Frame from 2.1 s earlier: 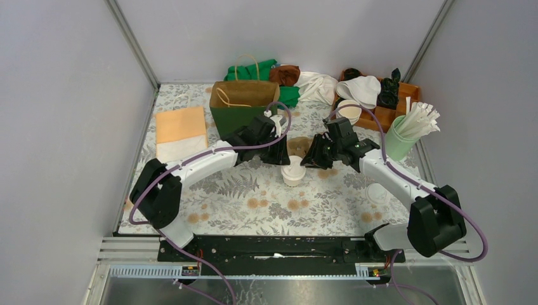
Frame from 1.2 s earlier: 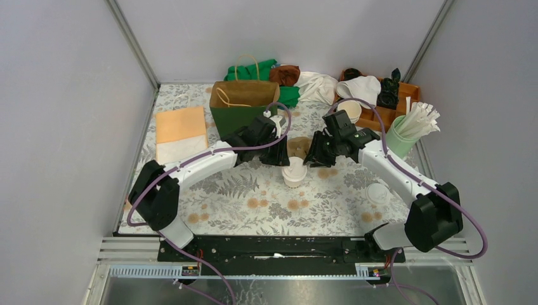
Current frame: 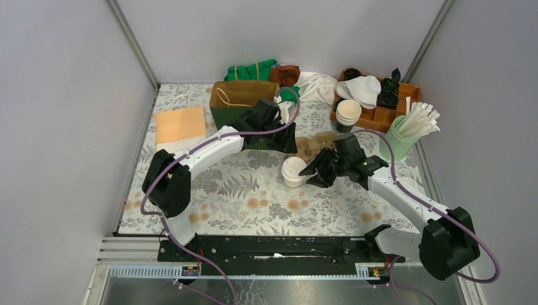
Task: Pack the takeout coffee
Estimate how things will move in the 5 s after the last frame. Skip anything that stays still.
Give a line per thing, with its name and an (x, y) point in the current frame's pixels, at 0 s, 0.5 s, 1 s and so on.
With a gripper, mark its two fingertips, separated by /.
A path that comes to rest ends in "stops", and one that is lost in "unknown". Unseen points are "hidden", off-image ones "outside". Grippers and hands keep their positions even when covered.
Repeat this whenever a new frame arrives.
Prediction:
left gripper: (297, 152)/(293, 151) (296, 155)/(291, 153) (293, 159)/(288, 158) (292, 161)/(287, 160) (291, 162)/(286, 161) (290, 164)/(285, 163) (289, 166)/(284, 165) (289, 166)/(284, 165) (289, 166)/(284, 165) (290, 162)/(285, 160) (290, 158)/(284, 156)
right gripper: (298, 174)/(306, 182) (295, 171)/(302, 180) (295, 172)/(302, 180) (294, 171)/(301, 179) (294, 170)/(300, 177) (294, 169)/(300, 177) (293, 170)/(299, 176) (293, 171)/(298, 177) (292, 171)/(298, 177) (295, 161)/(303, 167) (299, 151)/(309, 158)

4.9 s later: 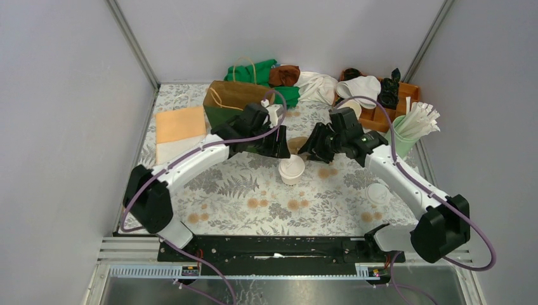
left gripper: (290, 158)/(285, 156) (287, 158)/(281, 158) (281, 167)/(276, 167) (281, 174)/(276, 173) (281, 177)/(276, 176) (283, 177)/(278, 176) (285, 177)/(280, 176) stops
right gripper: (298, 152)/(308, 158) (311, 144)/(320, 152) (305, 142)/(320, 152) (302, 141)/(320, 151) (302, 141)/(320, 151) (302, 142)/(320, 151) stops

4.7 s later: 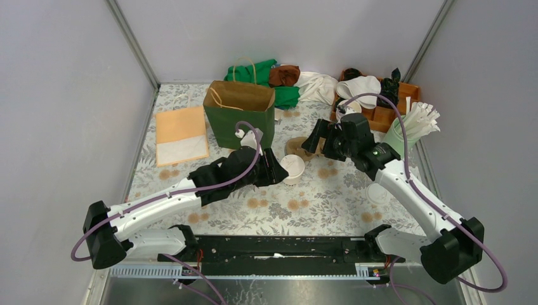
right gripper: (302, 146)/(323, 154) (301, 146)/(320, 153) (300, 148)/(315, 154) (297, 154)/(308, 158) (295, 156)/(305, 159) stops

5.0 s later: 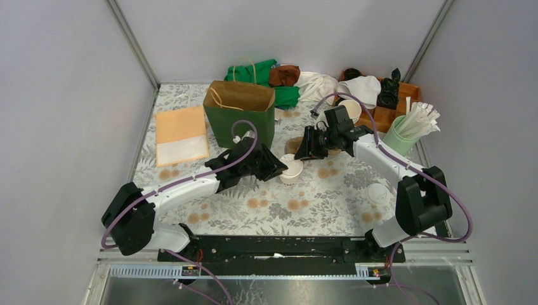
left gripper: (288, 167)/(283, 170) (289, 168)/(284, 171) (290, 168)/(285, 172) (291, 169)/(286, 173) (292, 170)/(287, 174) (292, 166)/(286, 169) (290, 163)/(284, 166) (286, 162)/(281, 163) (287, 160)/(282, 161) (292, 156)/(287, 156) (287, 156)/(282, 156)
right gripper: (294, 158)/(302, 160) (294, 158)/(302, 160) (295, 158)/(302, 160) (295, 158)/(302, 160) (296, 158)/(303, 159) (298, 157)/(304, 158) (299, 154)/(305, 156) (297, 151)/(303, 154) (297, 156)/(304, 158) (300, 167)/(311, 170) (305, 160)/(313, 164)

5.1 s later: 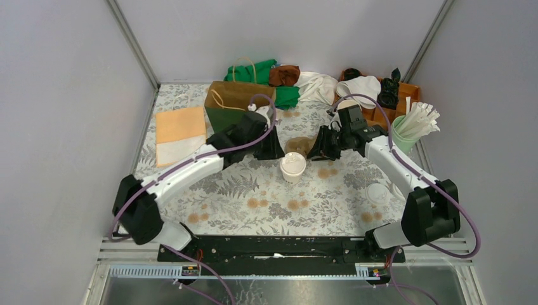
left gripper: (285, 156)/(280, 156) (284, 159)/(279, 160) (283, 163)/(278, 164) (282, 166)/(277, 168) (282, 166)/(277, 168) (282, 166)/(277, 167) (282, 164)/(277, 165) stops

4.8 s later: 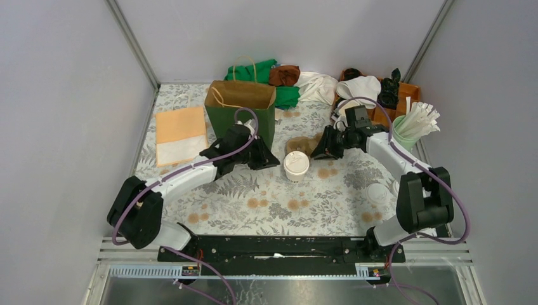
left gripper: (280, 163)/(275, 164) (284, 155)/(279, 156) (289, 146)/(284, 148) (293, 146)/(288, 148) (295, 153)/(289, 153) (291, 158)/(285, 158) (289, 165)/(283, 165) (284, 166)/(279, 166) stops
right gripper: (310, 156)/(315, 158) (307, 159)/(313, 163) (303, 161)/(310, 168) (301, 162)/(309, 168) (300, 159)/(307, 165) (298, 154)/(307, 163) (301, 154)/(314, 164) (309, 169)/(317, 174) stops

